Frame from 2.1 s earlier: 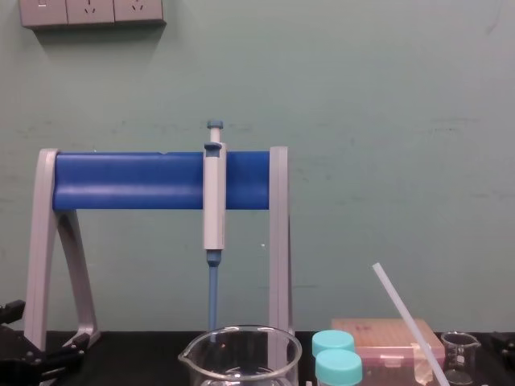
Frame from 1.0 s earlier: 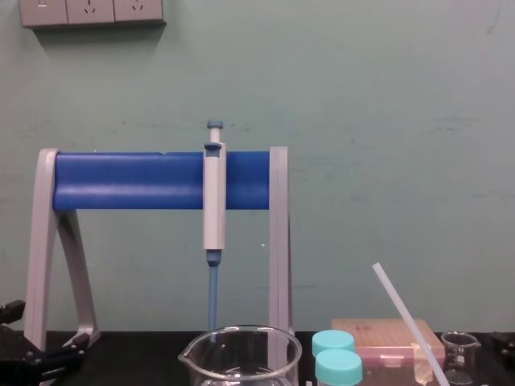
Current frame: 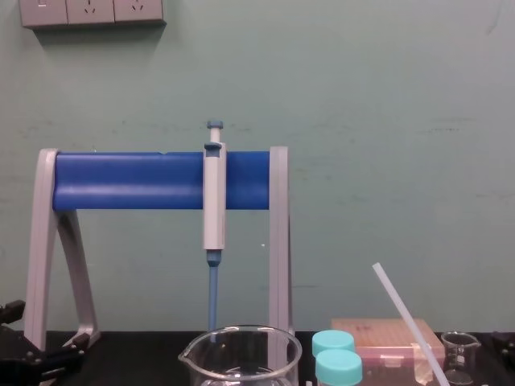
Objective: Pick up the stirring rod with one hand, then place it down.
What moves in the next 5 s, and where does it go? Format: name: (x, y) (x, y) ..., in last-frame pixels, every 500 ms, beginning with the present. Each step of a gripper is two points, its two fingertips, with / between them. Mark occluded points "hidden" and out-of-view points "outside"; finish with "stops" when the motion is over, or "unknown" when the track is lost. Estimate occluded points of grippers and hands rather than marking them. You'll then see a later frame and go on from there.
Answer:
white stirring rod: (429, 356) (429, 356) (429, 356) (429, 356) (429, 356) (429, 356) (429, 356) (429, 356) (430, 355) (439, 354) (441, 351)
right gripper: (494, 341)/(513, 309) (470, 281)/(513, 246) (410, 277)/(462, 240) (388, 280)/(436, 252) (384, 292)/(430, 266) (377, 305)/(422, 279) (371, 313)/(414, 288) (371, 312)/(408, 291) (379, 306)/(398, 294) (391, 303)/(398, 299) (393, 300)/(399, 296)

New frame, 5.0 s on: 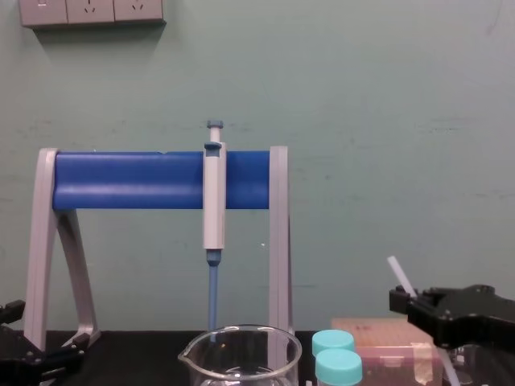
white stirring rod: (441, 351) (433, 303) (455, 261) (478, 248) (485, 254) stops
right gripper: (393, 300)/(399, 296) (388, 244)/(396, 240) (408, 195)/(418, 190) (437, 180)/(448, 174) (449, 186)/(460, 181) stops

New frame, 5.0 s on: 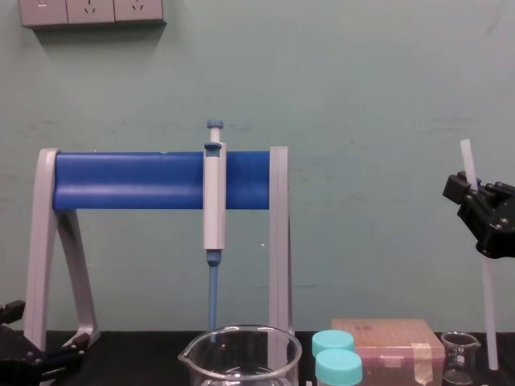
white stirring rod: (485, 255) (485, 255) (485, 255) (485, 255) (482, 256) (468, 265) (447, 283) (441, 307) (439, 332) (439, 334) (432, 346)
right gripper: (448, 186)/(459, 181) (448, 186)/(459, 181) (448, 186)/(459, 181) (448, 186)/(459, 181) (445, 187)/(457, 182) (431, 196)/(442, 191) (406, 217)/(416, 211) (400, 242)/(409, 237) (395, 271)/(403, 266) (396, 273)/(404, 268) (387, 274)/(406, 262)

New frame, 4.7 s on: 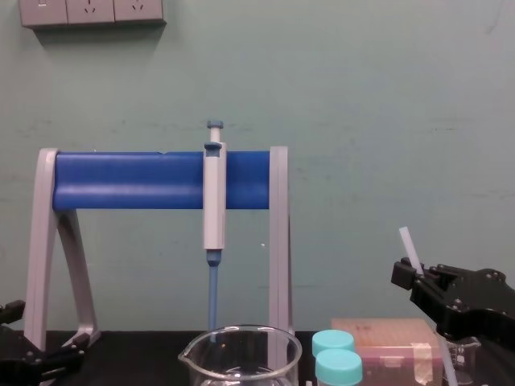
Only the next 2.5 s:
white stirring rod: (439, 334) (427, 354) stops
right gripper: (396, 273)/(404, 268) (381, 274)/(407, 259) (373, 281)/(417, 256) (381, 255)/(432, 228) (424, 227)/(484, 209) (472, 288)/(513, 261)

